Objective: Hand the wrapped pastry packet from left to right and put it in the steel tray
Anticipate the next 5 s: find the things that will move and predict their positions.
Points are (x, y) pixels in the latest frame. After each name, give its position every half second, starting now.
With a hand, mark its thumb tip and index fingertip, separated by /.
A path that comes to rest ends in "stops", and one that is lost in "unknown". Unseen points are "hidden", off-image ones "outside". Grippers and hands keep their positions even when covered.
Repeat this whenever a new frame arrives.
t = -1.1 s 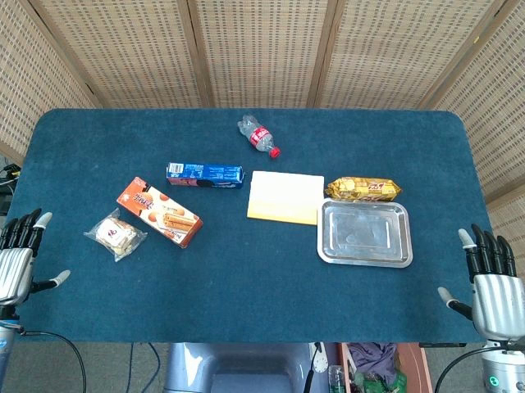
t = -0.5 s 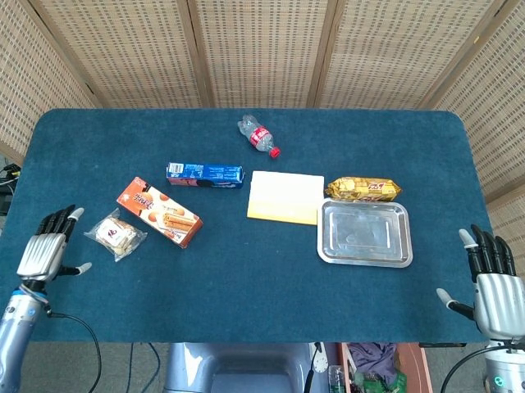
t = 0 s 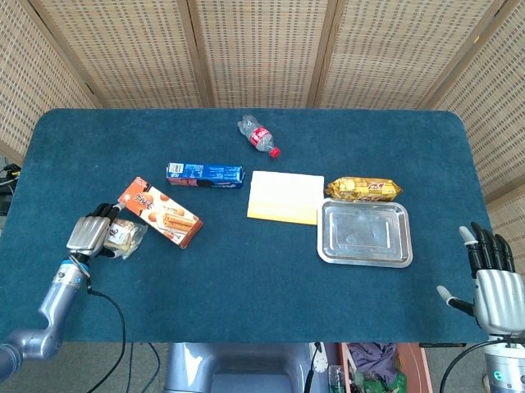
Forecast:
wrapped pastry packet: (121, 236) (112, 229) (187, 242) (250, 262) (263, 269) (263, 269) (263, 269) (263, 271) (284, 254) (331, 226) (362, 234)
left robot hand: (115, 255)/(124, 204) (110, 244)/(112, 211) (179, 254)/(193, 222) (236, 265)/(266, 225) (195, 248)/(215, 196) (119, 238)/(116, 178) (62, 255)/(39, 194) (64, 255)/(44, 195) (65, 255)/(45, 195) (69, 257)/(51, 196) (73, 258)/(56, 198)
right robot hand: (439, 287)/(461, 228) (441, 287)/(465, 228) (443, 286)/(468, 226) (446, 283)/(471, 223) (427, 281)/(438, 221) (379, 284)/(365, 229) (309, 293)/(266, 255) (281, 287)/(247, 253) (295, 263)/(269, 231) (343, 237)/(322, 201) (377, 244)/(357, 202)

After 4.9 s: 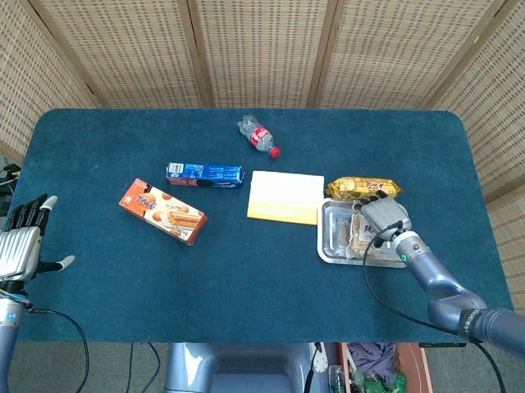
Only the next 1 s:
left robot hand: (73, 258)/(56, 197) (75, 260)/(58, 199) (74, 271)/(59, 210)
right robot hand: (375, 245)/(355, 207) (383, 243)/(362, 183) (417, 278)/(418, 219)

